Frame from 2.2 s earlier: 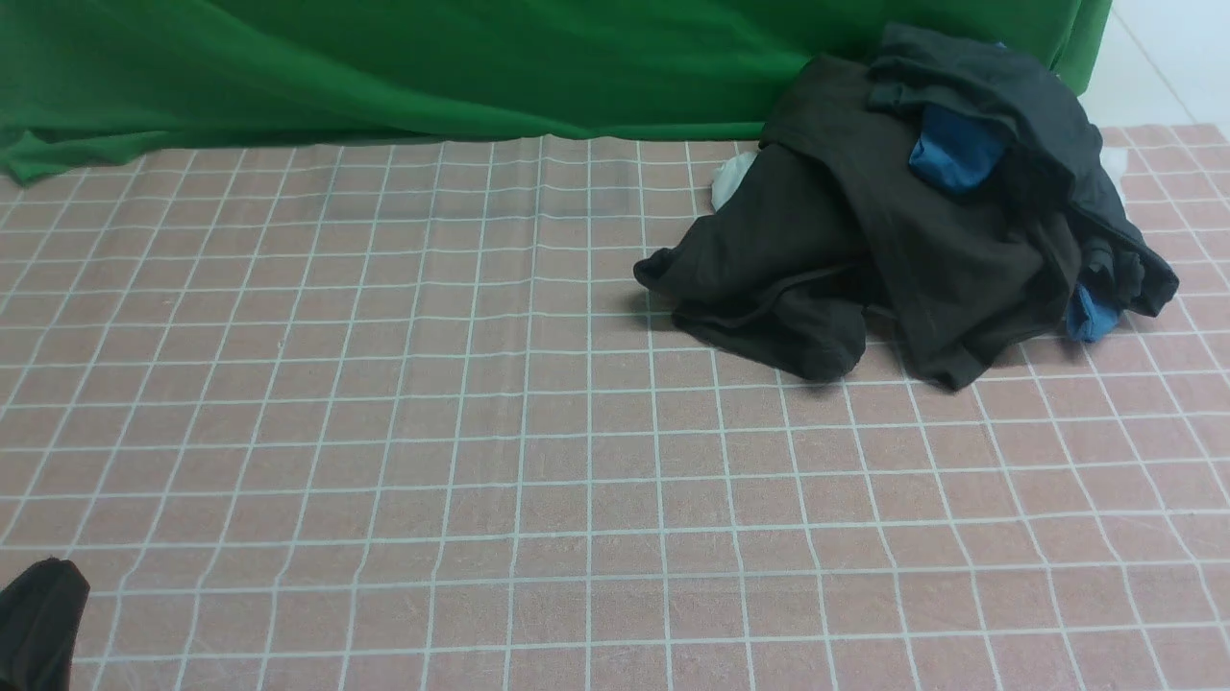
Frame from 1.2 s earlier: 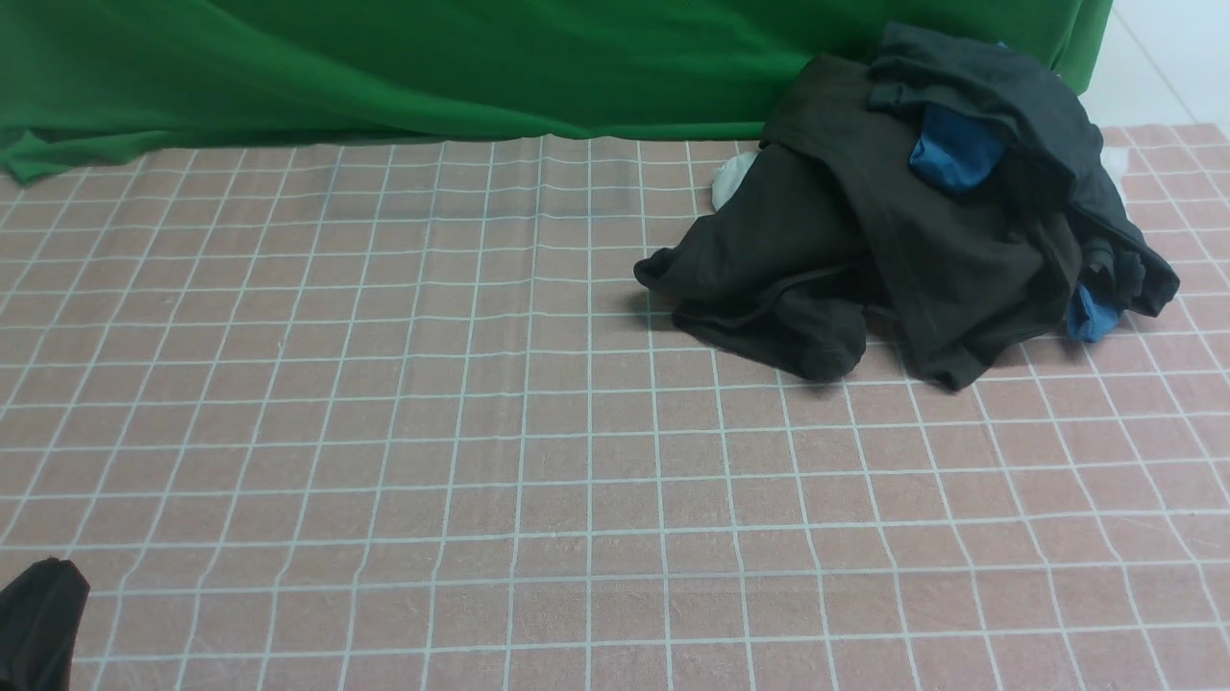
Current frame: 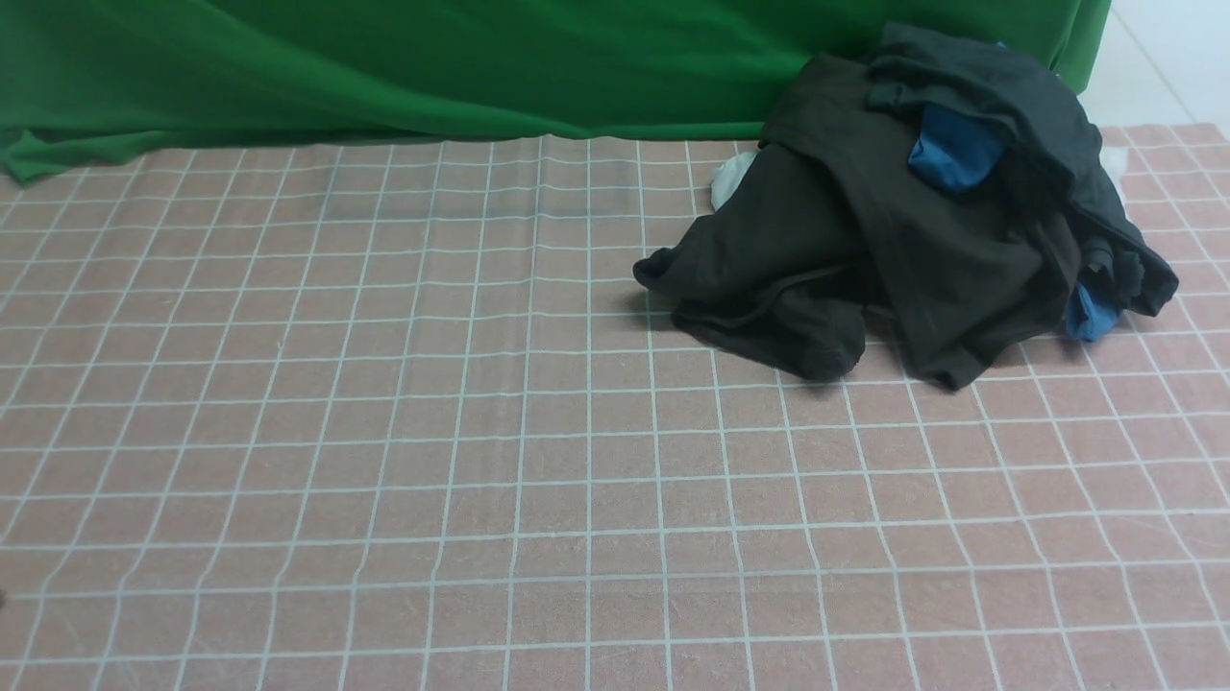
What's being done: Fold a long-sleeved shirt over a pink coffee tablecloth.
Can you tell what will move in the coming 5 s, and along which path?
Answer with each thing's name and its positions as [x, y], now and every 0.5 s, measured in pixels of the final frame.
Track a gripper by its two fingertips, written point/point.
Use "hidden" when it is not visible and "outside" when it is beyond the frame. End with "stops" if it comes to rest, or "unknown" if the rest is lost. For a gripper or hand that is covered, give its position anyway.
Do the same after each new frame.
dark gray long-sleeved shirt: [880, 242] [880, 242] [880, 242] [880, 242] [880, 242] [880, 242] [942, 180] [928, 159] [915, 138] [802, 269] [746, 390]
robot's left gripper: outside [316, 353]/[319, 354] [380, 358]/[383, 360] [419, 276]/[422, 279] [390, 273]/[393, 276] [389, 288]/[392, 291] [390, 302]/[393, 305] [386, 290]/[389, 294] [357, 324]/[361, 328] [279, 418]/[282, 422] [298, 454]/[301, 458]
robot's right gripper: outside outside outside [997, 351]/[1035, 336] [930, 271]/[1011, 256] [854, 268]/[925, 234] [973, 104]/[990, 96] outside outside [744, 225]/[751, 201] [857, 227]/[921, 139]

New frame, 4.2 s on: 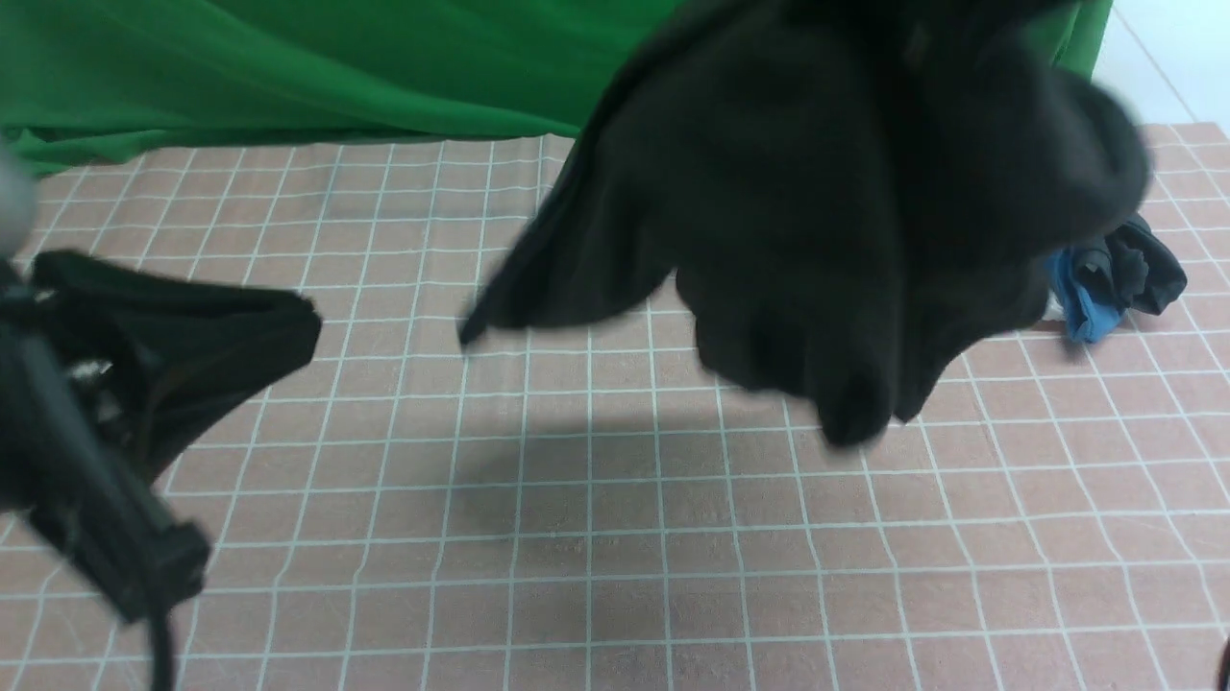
dark gray long-sleeved shirt: [836, 196] [780, 317] [724, 439] [701, 488] [701, 488] [701, 488] [685, 479] [657, 464] [665, 472] stops
robot's left gripper: [302, 332]/[305, 336] [286, 431]/[289, 435] [327, 496]/[330, 499] [484, 608]/[492, 624] [407, 589]/[434, 668] [422, 598]/[425, 608] [367, 542]/[372, 548] [245, 339]/[253, 342] [233, 333]/[240, 335] [417, 493]/[436, 513] [434, 434]/[483, 491]
robot's right gripper: [853, 37]/[869, 20] [760, 267]/[779, 210] [862, 223]/[927, 153] [784, 532]/[833, 429] [791, 569]/[836, 466] [792, 574]/[838, 472] [792, 573]/[838, 472] [835, 559]/[894, 459] [823, 624]/[884, 539] [859, 546]/[866, 539] [858, 545]/[862, 542]

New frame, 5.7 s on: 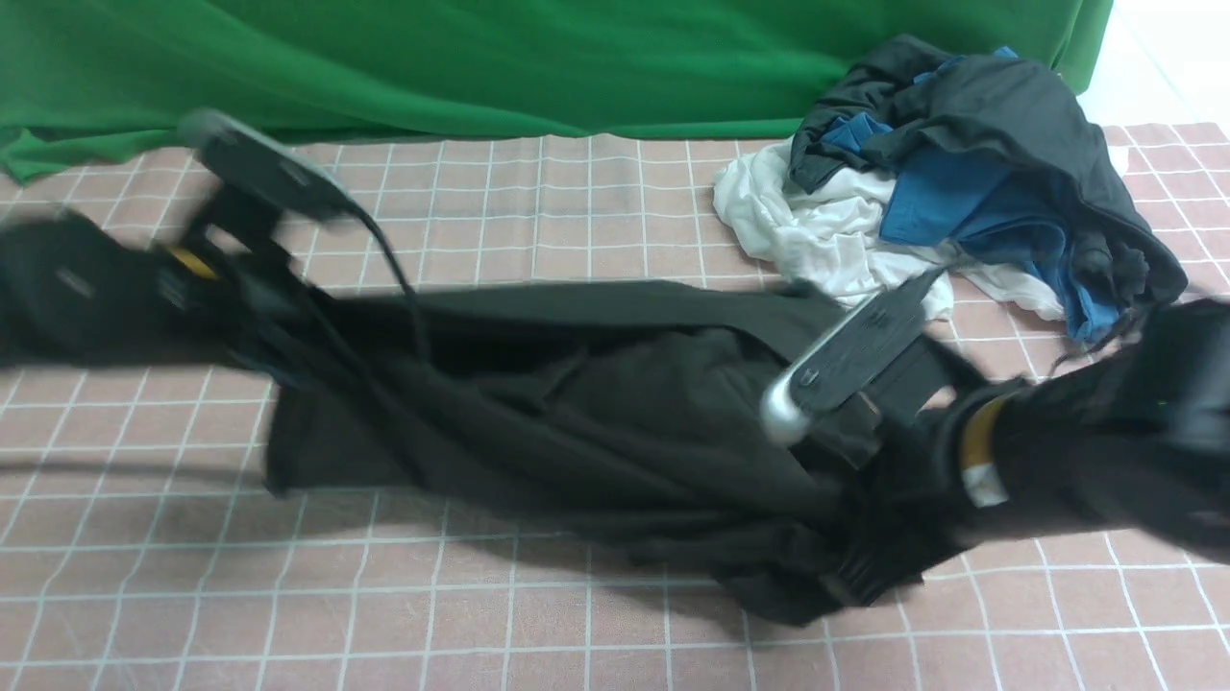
dark gray long-sleeved shirt: [607, 418] [623, 372] [567, 426] [566, 459] [565, 492] [565, 499] [565, 499] [565, 499] [565, 499] [653, 438] [650, 299]
robot's left gripper: [334, 324]/[338, 326] [299, 250]/[303, 252] [253, 283]/[258, 284] [180, 393]/[185, 395] [182, 375]/[187, 376] [190, 361]/[195, 362] [191, 358]/[196, 359] [206, 351]/[211, 352] [208, 351]/[213, 352] [158, 261]/[164, 262] outside
robot's right gripper: [869, 505]/[873, 502] [1072, 307]/[1077, 303] [1124, 585]/[1129, 581] outside [1004, 595]/[1093, 585] [955, 632]/[1049, 624] [968, 631]/[1065, 621] [945, 687]/[1033, 681] [921, 681]/[937, 675] [1149, 310]/[1161, 306] outside

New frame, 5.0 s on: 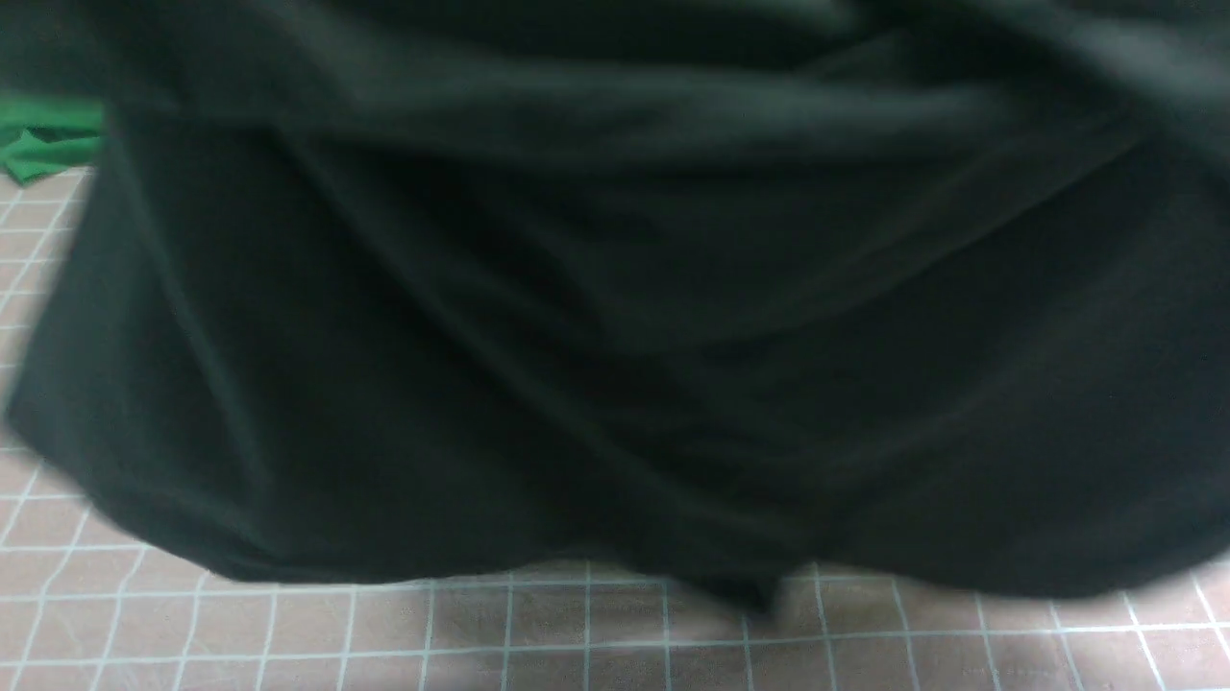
dark gray long-sleeved shirt: [644, 298] [698, 276] [663, 186] [663, 314] [663, 442] [663, 482] [663, 489] stops
robot's left gripper: outside outside outside outside [177, 460]/[182, 460] [158, 549]/[163, 550] [137, 580]/[143, 581] [110, 637]/[117, 637] [29, 651]/[128, 665] [207, 353]/[225, 354] [321, 344]/[371, 350]
robot's right gripper: outside outside outside outside [1227, 599]/outside outside outside outside/[1019, 675] outside/[931, 657] [884, 664]/[912, 627] [877, 657]/[907, 624]

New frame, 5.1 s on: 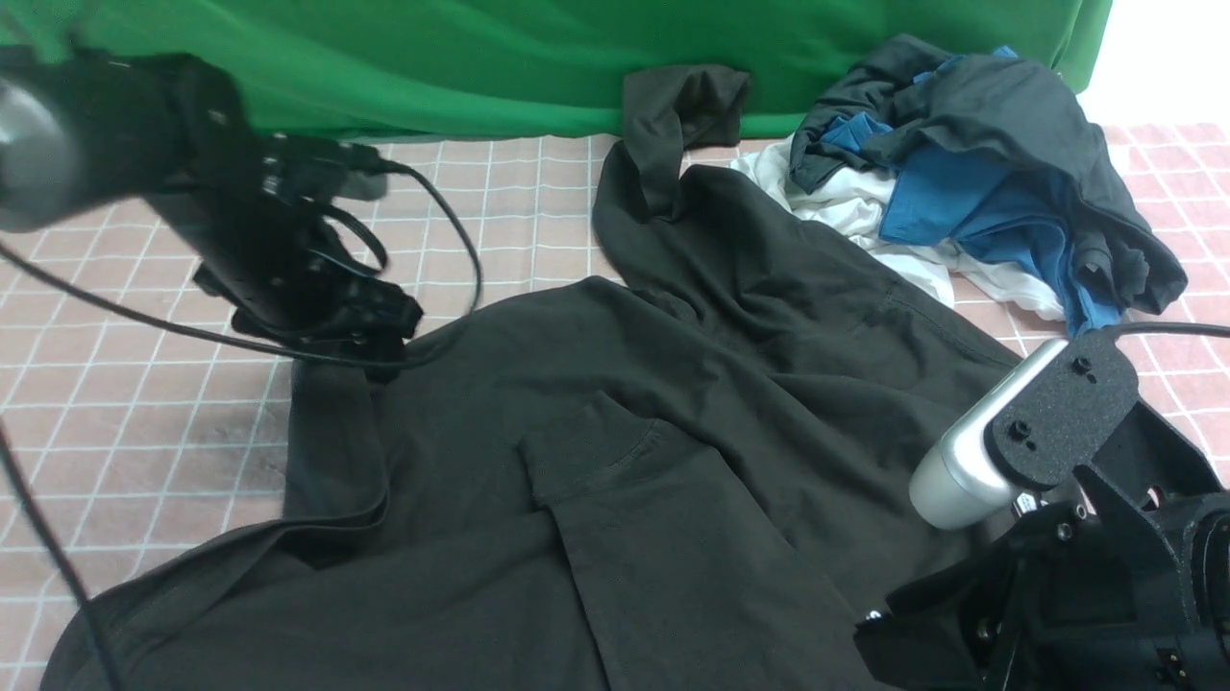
dark gray long-sleeved shirt: [663, 499] [652, 493] [634, 484] [619, 477] [619, 484] stops
robot's left gripper: [330, 353]/[391, 367] [321, 371]/[369, 387] [278, 290]/[282, 293] [177, 216]/[182, 219] [4, 232]/[77, 273] [218, 402]/[222, 404] [173, 332]/[224, 378] [213, 394]/[237, 421] [163, 415]/[166, 418] [72, 409]/[99, 427] [225, 291]/[239, 297]
robot's right gripper: [875, 654]/[906, 623] [871, 648]/[903, 617] [857, 624]/[889, 593] [850, 616]/[881, 585] [882, 626]/[913, 593] [881, 620]/[913, 588] [866, 596]/[898, 564] [858, 583]/[890, 552] [857, 581]/[889, 550] [894, 605]/[925, 571] [938, 583]/[969, 547]

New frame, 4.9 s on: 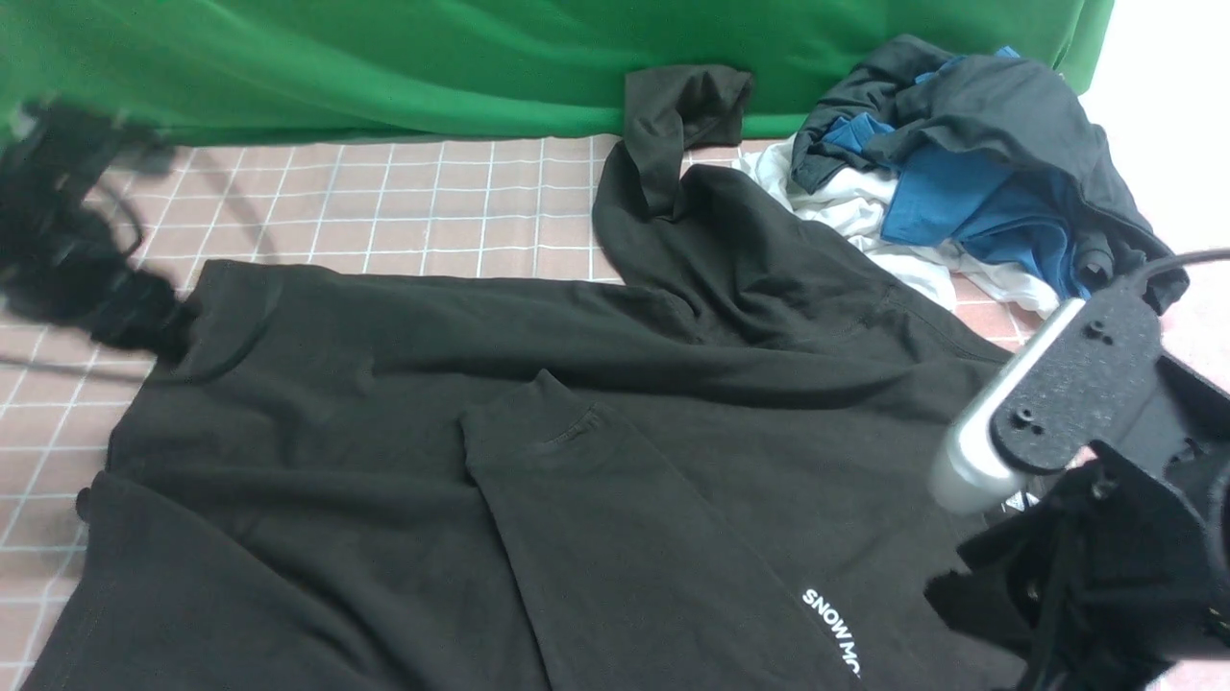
robot's left gripper: [133, 334]/[180, 351] [419, 456]/[421, 458] outside outside outside outside outside outside outside outside outside
robot's right gripper: [953, 605]/[985, 568] [938, 532]/[968, 504] outside outside outside outside outside outside outside outside outside

